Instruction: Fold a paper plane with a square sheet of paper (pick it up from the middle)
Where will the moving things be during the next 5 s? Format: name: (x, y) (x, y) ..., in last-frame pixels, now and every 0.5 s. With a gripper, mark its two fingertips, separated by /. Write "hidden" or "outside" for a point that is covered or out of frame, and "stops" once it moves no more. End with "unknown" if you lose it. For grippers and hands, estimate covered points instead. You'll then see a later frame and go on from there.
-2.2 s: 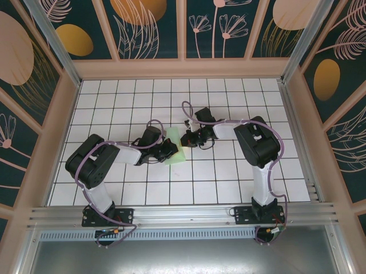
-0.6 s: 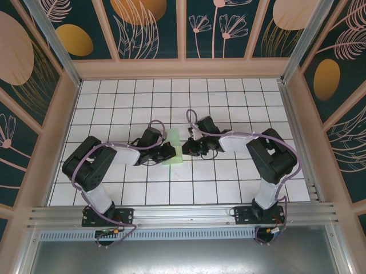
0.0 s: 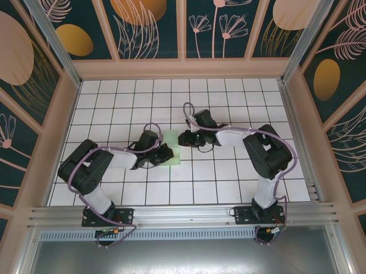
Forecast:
robot's left gripper: (173, 155)/(174, 155) (173, 154)/(173, 154) (162, 149)/(163, 149) (155, 150)/(156, 149) (157, 158)/(157, 158) (158, 161)/(158, 161) (164, 151)/(164, 151) (167, 152)/(167, 151) stops
robot's right gripper: (179, 143)/(183, 143) (176, 147)/(180, 146) (174, 150)/(175, 150) (166, 152)/(167, 152) (161, 152)/(162, 152) (167, 152)/(167, 152) (170, 149)/(171, 149) (173, 153)/(173, 153) stops

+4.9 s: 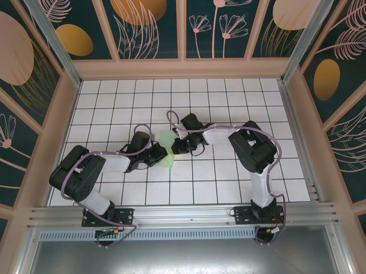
robot's right gripper: (173, 152)/(174, 152) (174, 152)/(174, 151) (174, 152)/(174, 152) (174, 152)/(174, 151) (174, 151)/(174, 151) (174, 151)/(174, 151) (174, 150)/(174, 150) (177, 145)/(180, 145) (169, 158)/(170, 158) (170, 163)/(170, 163) (171, 165)/(172, 164)

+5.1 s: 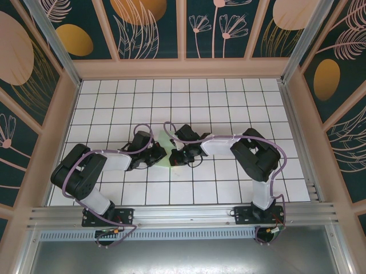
robot's left gripper: (165, 154)/(166, 154) (165, 154)/(166, 154) (166, 154)/(166, 154) (166, 154)/(167, 154) (165, 151)/(165, 150) (162, 147)/(162, 147) (167, 146)/(168, 146) (170, 154)/(170, 154) (162, 149)/(163, 149) (155, 140)/(155, 140) (166, 150)/(166, 150)
robot's right gripper: (172, 165)/(172, 165) (177, 168)/(177, 168) (171, 159)/(172, 159) (171, 163)/(172, 163) (172, 163)/(173, 163) (176, 163)/(176, 163) (176, 163)/(176, 163) (177, 164)/(177, 164) (177, 164)/(178, 164) stops

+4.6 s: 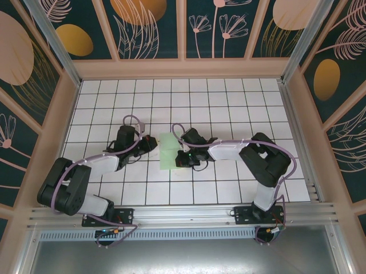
robot's left gripper: (157, 142)/(157, 142) (166, 151)/(167, 151) (167, 153)/(167, 153) (167, 154)/(167, 154) (167, 153)/(167, 153) (167, 153)/(167, 153) (165, 153)/(166, 152) (165, 152)/(167, 151) (170, 158)/(171, 157) stops
robot's right gripper: (178, 165)/(178, 165) (180, 164)/(180, 164) (174, 158)/(175, 158) (173, 158)/(174, 158) (172, 158)/(172, 158) (179, 165)/(180, 165) (179, 158)/(179, 158) (178, 161)/(179, 161) (178, 167)/(178, 167) (177, 165)/(177, 165) (173, 162)/(173, 162)

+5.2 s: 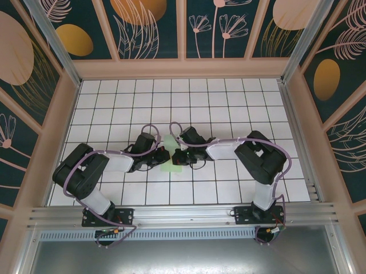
light green folded paper: (172, 153) (172, 153) (172, 153) (172, 152) (172, 152) (172, 152) (172, 151) (169, 149) (152, 142) (134, 134) (146, 135)
robot's left gripper: (169, 157)/(169, 157) (169, 157)/(169, 157) (164, 146)/(173, 142) (152, 146)/(166, 138) (157, 154)/(169, 145) (163, 157)/(170, 151) (168, 155)/(173, 151) (172, 153)/(174, 152) (167, 136)/(168, 136) (140, 129)/(140, 129) (154, 142)/(155, 142)
robot's right gripper: (174, 163)/(174, 163) (182, 171)/(183, 171) (184, 150)/(190, 151) (179, 150)/(185, 151) (177, 152)/(178, 152) (179, 152)/(180, 153) (180, 151)/(180, 151) (183, 143)/(187, 145) (192, 129)/(206, 133) (204, 125)/(220, 132) (210, 126)/(225, 134)

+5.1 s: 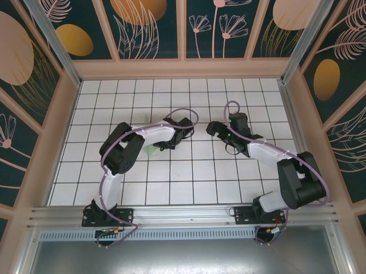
light green folded paper: (150, 136) (156, 139) (156, 139) (157, 139) (170, 143) (184, 147) stops
robot's left gripper: (156, 142)/(159, 143) (169, 125)/(186, 125) (132, 134)/(149, 125) (115, 145)/(131, 133) (122, 144)/(138, 132) (146, 141)/(158, 134) (176, 139)/(180, 137) (179, 144)/(180, 143) stops
robot's right gripper: (210, 128)/(225, 136) (209, 125)/(223, 133) (172, 129)/(178, 130) (147, 139)/(150, 140) (161, 146)/(164, 146) (178, 143)/(187, 144) (200, 139)/(211, 145) (197, 141)/(208, 147) (194, 149)/(203, 154) (192, 152)/(199, 156) (193, 152)/(197, 155)

